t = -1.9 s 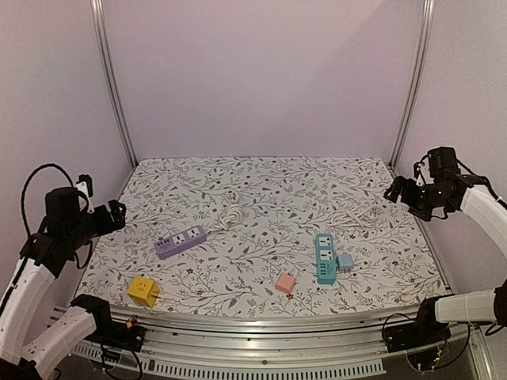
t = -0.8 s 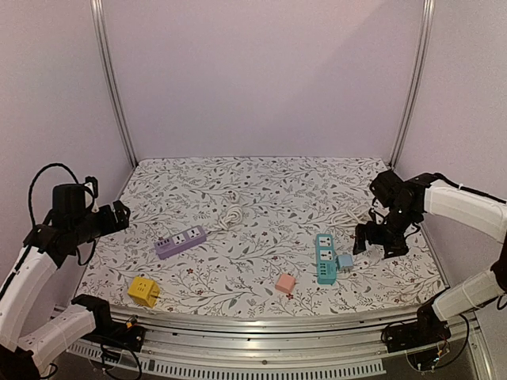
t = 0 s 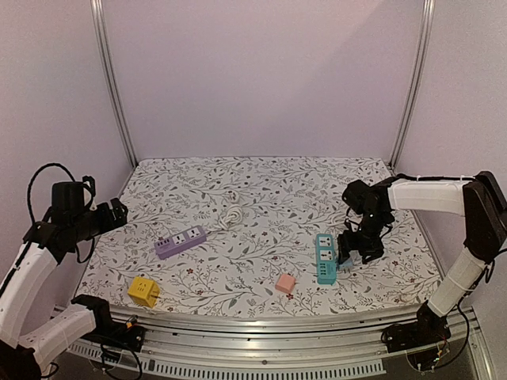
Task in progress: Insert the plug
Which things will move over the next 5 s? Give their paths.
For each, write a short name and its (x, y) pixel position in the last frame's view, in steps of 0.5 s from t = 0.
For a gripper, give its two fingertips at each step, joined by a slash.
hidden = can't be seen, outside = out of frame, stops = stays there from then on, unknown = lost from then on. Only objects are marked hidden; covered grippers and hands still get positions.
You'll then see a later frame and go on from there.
light blue cube plug: (345, 262) (345, 262) (345, 262) hidden hidden hidden (346, 205) (333, 197) (315, 197) (306, 200) (302, 206)
robot's left gripper: (100, 220)/(126, 209) (100, 222)/(126, 211) (100, 222)/(127, 211) (101, 222)/(127, 211) (101, 223)/(128, 212) (98, 220)/(125, 209) (91, 199)/(119, 187) (156, 192)/(178, 180) (229, 193)/(251, 182) (269, 198)/(292, 190) (285, 202)/(304, 194)
robot's right gripper: (339, 262)/(362, 262) (337, 266)/(356, 265) (339, 270)/(357, 268) (340, 267)/(355, 265) (340, 265)/(356, 263) (346, 266)/(359, 264) (343, 216)/(356, 215) (328, 203)/(340, 200) (305, 207)/(313, 197) (301, 215)/(307, 201) (297, 218)/(303, 204)

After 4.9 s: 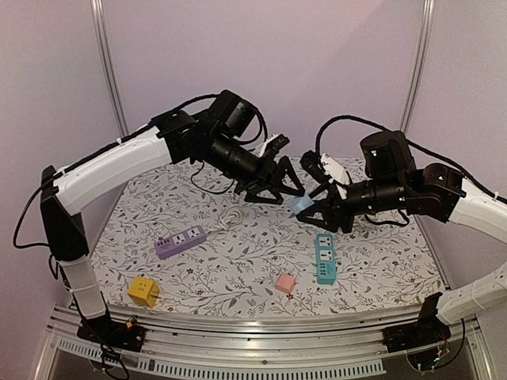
light blue cube plug: (303, 206) (301, 207) (287, 207) (256, 204) (226, 202) (200, 212) (192, 220) (190, 225) stops
robot's left gripper: (283, 202)/(304, 194) (295, 209)/(308, 205) (298, 208)/(307, 205) (264, 201)/(273, 201) (220, 199)/(227, 206) (191, 207)/(194, 215) (186, 218)/(188, 225) (189, 224)/(192, 229) (191, 225)/(194, 231) stops
robot's right gripper: (298, 217)/(303, 203) (295, 218)/(301, 204) (296, 218)/(303, 201) (304, 225)/(320, 191) (314, 235)/(329, 200) (318, 244)/(332, 209) (329, 249)/(346, 217) (326, 253)/(345, 224) stops

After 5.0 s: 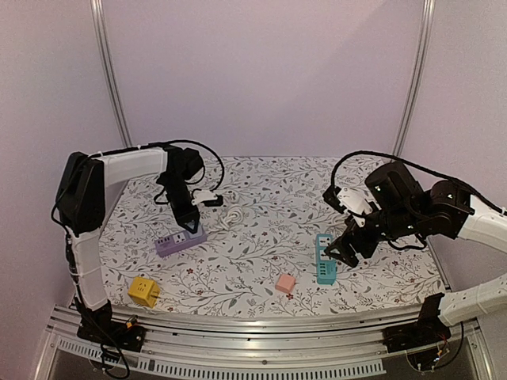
robot's left gripper: (192, 227)/(194, 232) (190, 227)/(193, 233) (186, 219)/(197, 240) (178, 187)/(195, 208) (144, 174)/(175, 176) (132, 207)/(159, 201) (148, 223)/(175, 220) (147, 233)/(174, 230) (150, 229)/(176, 226) (152, 228)/(178, 225) (157, 228)/(187, 224)
robot's right gripper: (326, 252)/(345, 224) (323, 252)/(343, 224) (323, 252)/(343, 224) (321, 255)/(340, 226) (317, 250)/(344, 229) (305, 258)/(343, 252) (278, 267)/(314, 277) (273, 266)/(299, 280) (276, 272)/(296, 284) (280, 276)/(296, 286) (284, 278)/(296, 285)

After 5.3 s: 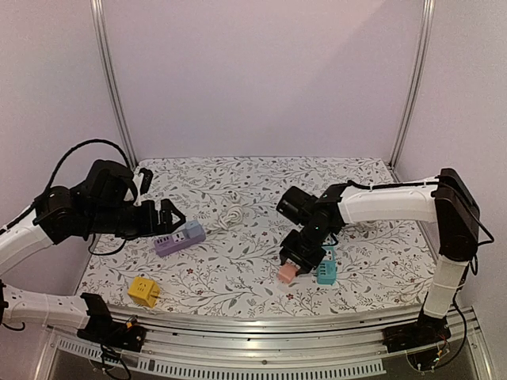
pink cube plug: (288, 272) (270, 225) (263, 203) (261, 192) (259, 187) (258, 186) (234, 192) (192, 200) (156, 208) (157, 219) (168, 231)
robot's left gripper: (156, 225)/(185, 219) (183, 211)/(204, 201) (218, 194)/(238, 185) (243, 191)/(261, 185) (249, 187)/(262, 183) (256, 187)/(262, 185) (244, 193)/(250, 193) (182, 204)/(190, 206) (150, 205)/(157, 211) (153, 219)/(158, 225) (165, 229)/(168, 235)
robot's right gripper: (284, 265)/(296, 273) (271, 215)/(278, 230) (266, 193)/(270, 209) (264, 180)/(267, 196) (262, 176)/(265, 193) (261, 175)/(264, 192) (273, 162)/(280, 203) (295, 187)/(319, 214) (310, 200)/(343, 208) (341, 216)/(374, 220) (361, 220)/(395, 225)

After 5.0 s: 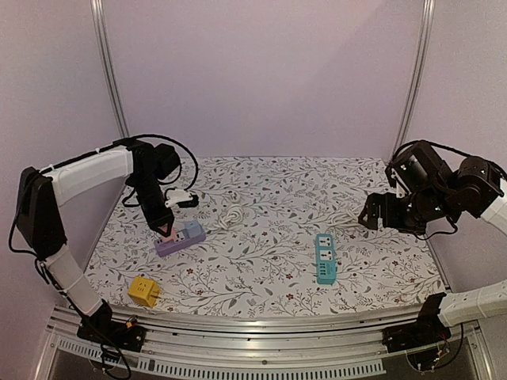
robot's left gripper: (164, 229)/(167, 235) (173, 228)/(176, 234) (172, 227)/(174, 233) (172, 231)/(174, 237) (172, 229)/(174, 235) (174, 230)/(176, 236) (174, 231)/(176, 237) (175, 232)/(177, 238) (172, 217)/(180, 239) (129, 199)/(156, 199) (102, 238)/(133, 232)
robot's right gripper: (360, 219)/(393, 224) (367, 224)/(401, 229) (370, 227)/(405, 232) (371, 226)/(405, 232) (371, 226)/(406, 233) (371, 226)/(405, 233) (368, 226)/(403, 233) (369, 227)/(404, 233) (372, 225)/(406, 230) (372, 222)/(407, 224) (368, 229)/(403, 228)

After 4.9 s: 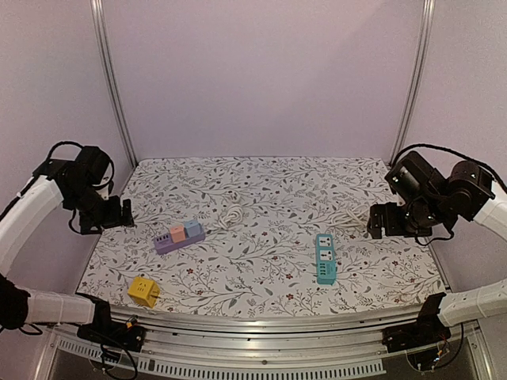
yellow cube plug: (143, 291) (143, 291) (143, 291) (143, 291) (143, 291) (150, 291) (159, 291) (169, 291) (168, 291) (186, 270) (230, 245)
robot's left gripper: (103, 231)/(134, 225) (110, 264)/(139, 260) (118, 286)/(151, 284) (131, 289)/(156, 287) (125, 288)/(159, 287) (130, 290)/(158, 289) (147, 286)/(169, 285) (158, 286)/(188, 285) (154, 290)/(179, 290) (171, 272)/(191, 274) (218, 238)/(233, 251)
robot's right gripper: (368, 227)/(403, 227) (357, 233)/(392, 230) (358, 238)/(391, 236) (360, 237)/(393, 237) (361, 238)/(394, 237) (362, 239)/(396, 238) (365, 239)/(399, 239) (369, 241)/(403, 241) (369, 243)/(402, 243) (367, 245)/(400, 244) (330, 241)/(356, 244)

